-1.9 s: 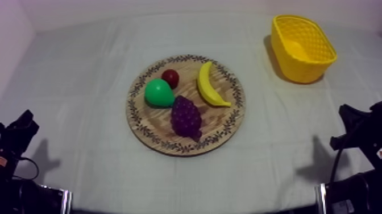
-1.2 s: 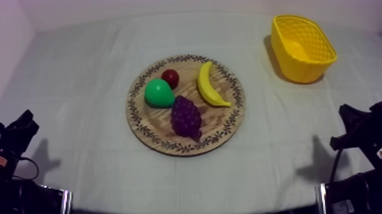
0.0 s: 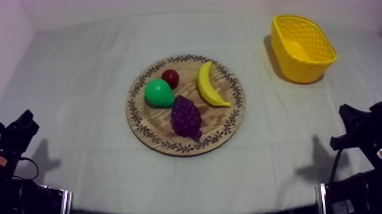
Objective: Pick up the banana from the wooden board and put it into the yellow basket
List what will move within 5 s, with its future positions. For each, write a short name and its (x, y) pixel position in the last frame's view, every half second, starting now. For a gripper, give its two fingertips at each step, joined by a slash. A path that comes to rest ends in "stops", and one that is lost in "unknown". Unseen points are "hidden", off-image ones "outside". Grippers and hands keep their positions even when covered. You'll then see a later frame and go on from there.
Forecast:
robot's right gripper: (342, 108)/(342, 108) (341, 109)/(341, 109) (344, 98)/(345, 97) (343, 49)/(343, 49) (305, 16)/(305, 16) (266, 9)/(267, 9) (232, 22)/(232, 22) (220, 25)/(226, 23) (207, 40)/(244, 28) (203, 74)/(233, 60) (199, 88)/(224, 76)

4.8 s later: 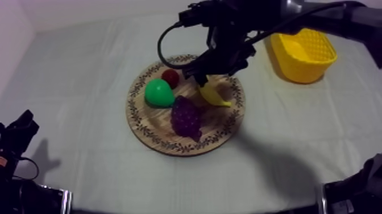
yellow banana: (209, 87) (209, 87) (219, 74) (236, 51) (269, 26) (305, 26) (314, 39) (312, 47) (303, 53) (301, 54) (300, 54)
robot's right gripper: (200, 85)/(227, 72) (194, 93)/(218, 81) (200, 87)/(212, 82) (215, 55)/(228, 50) (256, 12)/(270, 12) (300, 14)/(312, 15) (304, 31)/(315, 32) (293, 32)/(315, 33) (333, 17)/(337, 18) (354, 36)/(357, 37) (340, 91)/(343, 90)

